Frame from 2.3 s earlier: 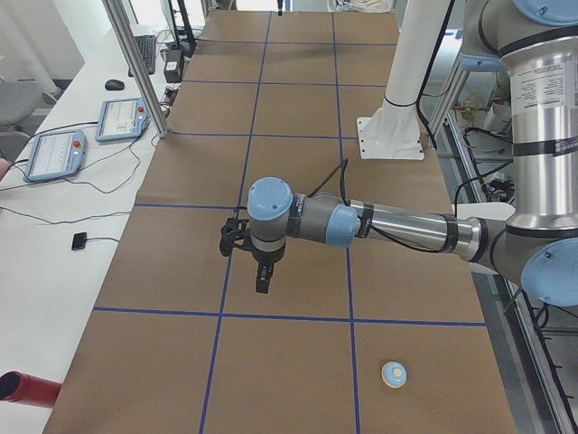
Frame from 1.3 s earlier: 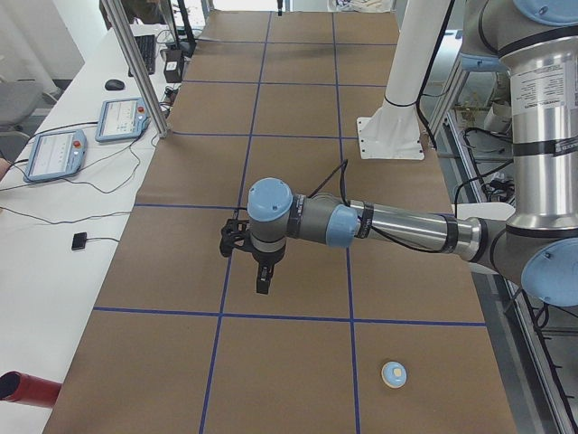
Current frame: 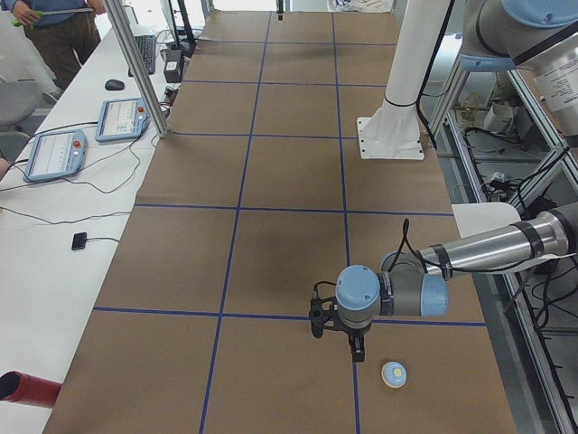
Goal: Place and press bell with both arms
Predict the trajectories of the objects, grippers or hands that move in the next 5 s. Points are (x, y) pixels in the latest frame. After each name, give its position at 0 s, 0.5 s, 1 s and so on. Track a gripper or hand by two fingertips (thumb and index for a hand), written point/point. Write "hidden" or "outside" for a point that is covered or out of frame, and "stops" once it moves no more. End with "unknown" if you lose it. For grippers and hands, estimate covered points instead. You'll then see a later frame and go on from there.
hand on the left: (39, 15)/(34, 23) (32, 22)/(28, 29) (26, 28)/(22, 36) (22, 33)/(18, 41) outside outside outside outside outside outside outside
hand on the right: (94, 9)/(98, 14) (81, 12)/(86, 17) (68, 16)/(73, 20) (63, 17)/(68, 21) (75, 12)/(79, 17) (81, 9)/(85, 14) outside outside outside outside outside
robot's left gripper: (355, 352)/(352, 319) (373, 380)/(368, 345) (390, 393)/(381, 357) (399, 392)/(388, 357) (396, 392)/(385, 357) (397, 392)/(387, 358) (396, 392)/(388, 358) stops

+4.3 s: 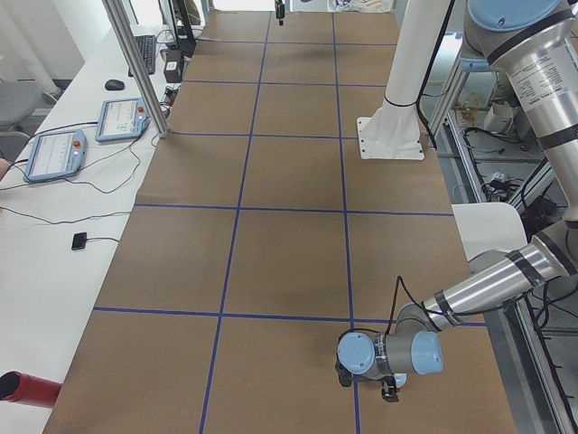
small blue and white bell: (394, 374) (394, 374) (394, 374) (390, 367) (376, 343) (354, 312) (294, 242) (283, 201) (272, 161) (267, 135) (271, 130)
robot's left gripper: (396, 389)/(390, 355) (398, 392)/(392, 358) (398, 391)/(392, 358) (399, 387)/(394, 363) (391, 374)/(387, 350) (355, 322)/(353, 300) (293, 254)/(294, 236) (272, 195)/(273, 180) (268, 154)/(269, 142) (266, 142)/(267, 131) (271, 135)/(272, 125)

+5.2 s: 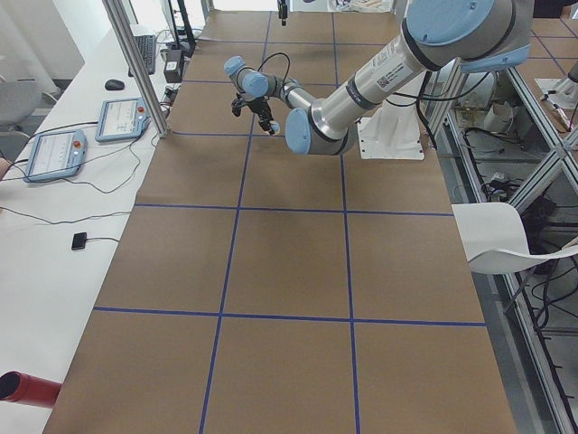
robot's left gripper: (273, 134)/(273, 125) (277, 137)/(277, 127) (277, 137)/(277, 128) (274, 138)/(275, 125) (263, 134)/(264, 119) (257, 163)/(259, 145) (252, 188)/(256, 168) (254, 196)/(258, 175) stops
robot's right gripper: (282, 22)/(279, 15) (283, 22)/(280, 15) (282, 23)/(280, 15) (281, 24)/(278, 17) (269, 30)/(268, 23) (264, 62)/(266, 55) (277, 98)/(277, 97) (276, 118)/(276, 118) (270, 125)/(270, 125) (269, 128)/(269, 128) (272, 130)/(272, 130)

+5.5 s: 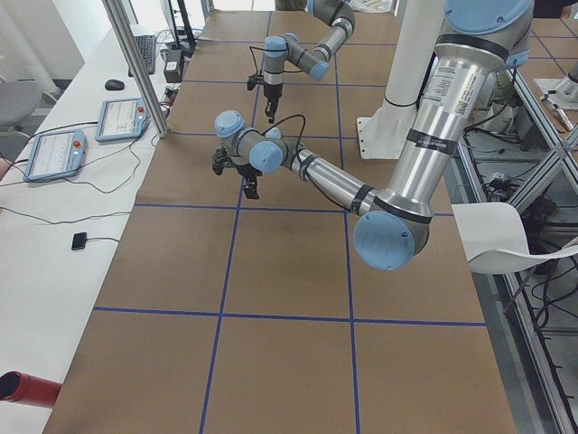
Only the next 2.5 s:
robot's left gripper: (256, 198)/(260, 177) (253, 201)/(257, 179) (241, 235)/(249, 211) (241, 287)/(253, 259) (248, 311)/(260, 281) (249, 313)/(260, 282)
robot's right gripper: (270, 123)/(270, 123) (264, 81)/(264, 81) (262, 40)/(262, 39) (271, 15)/(270, 8) (277, 4)/outside (281, 4)/outside

